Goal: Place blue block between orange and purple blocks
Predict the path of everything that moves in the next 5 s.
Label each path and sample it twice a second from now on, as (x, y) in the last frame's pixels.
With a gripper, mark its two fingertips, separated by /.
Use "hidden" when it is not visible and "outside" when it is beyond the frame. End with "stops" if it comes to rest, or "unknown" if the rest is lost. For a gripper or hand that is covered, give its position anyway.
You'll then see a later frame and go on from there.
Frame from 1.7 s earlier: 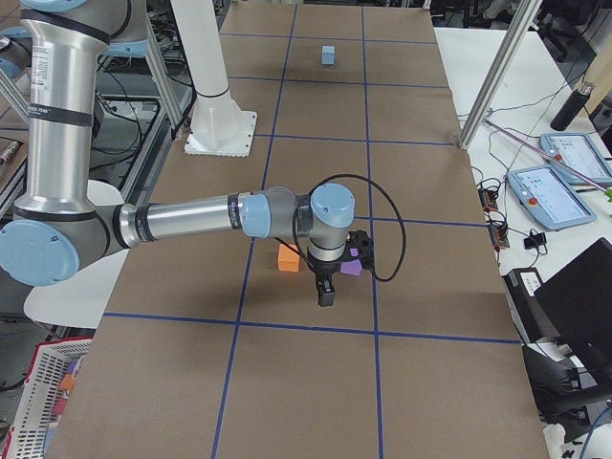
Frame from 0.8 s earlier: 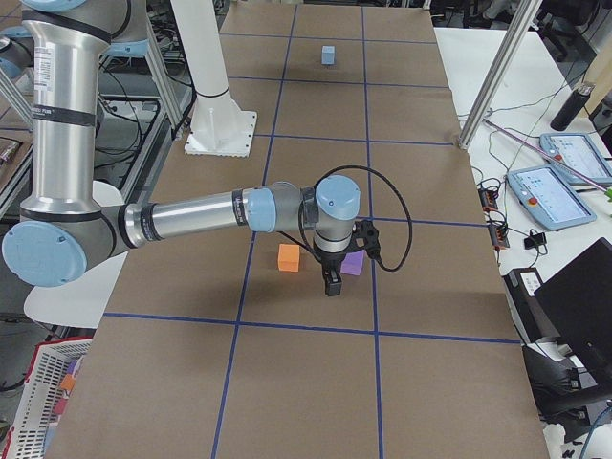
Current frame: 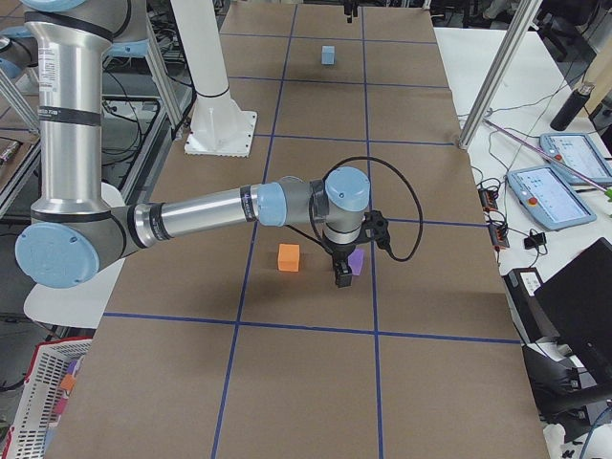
light blue block: (328, 55) (328, 55) (328, 55) (328, 55) (329, 55) (340, 62) (343, 91) (341, 114) (342, 125) (343, 133) hidden
robot's left gripper: (354, 17)/(348, 23) (343, 35)/(339, 41) (333, 45)/(330, 52) (329, 47)/(326, 55) (328, 51)/(326, 56) (339, 57)/(337, 61) (344, 85)/(343, 90) (337, 129)/(337, 136) (339, 132)/(340, 139) (342, 125)/(343, 135) (342, 110)/(342, 122)

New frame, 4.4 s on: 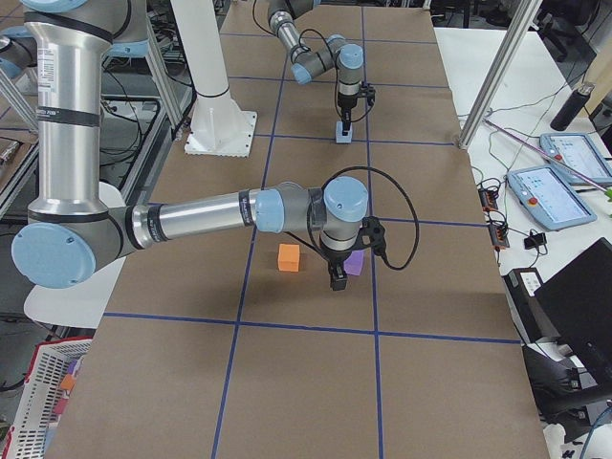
robot's left gripper: (343, 126)/(343, 135) (341, 116)/(341, 129) (350, 76)/(346, 88) (364, 24)/(355, 34) outside outside outside stops
robot's right gripper: (327, 253)/(334, 284) (332, 247)/(340, 278) (359, 219)/(373, 248) (384, 171)/(397, 198) (376, 139)/(388, 160) (365, 133)/(378, 153) (343, 126)/(352, 146) (335, 113)/(341, 129) (342, 115)/(347, 129) (341, 123)/(346, 136) (342, 126)/(345, 134)

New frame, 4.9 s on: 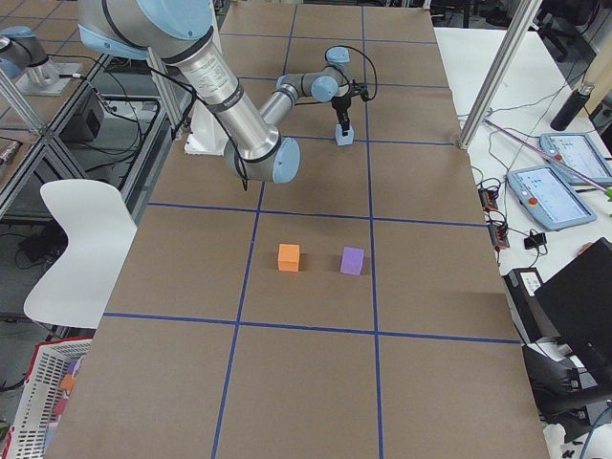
light blue block: (344, 135) (346, 152) (349, 169) (347, 190) (339, 220) (331, 250) (327, 260) (323, 268) (322, 269) hidden hidden
robot's right gripper: (341, 127)/(345, 136) (353, 125)/(356, 133) (360, 151)/(362, 159) (343, 185)/(346, 194) (330, 227)/(332, 238) (329, 240)/(331, 254) (328, 235)/(330, 252) (331, 222)/(334, 244) (338, 250)/(346, 278) (314, 285)/(318, 318) (309, 291)/(312, 324)

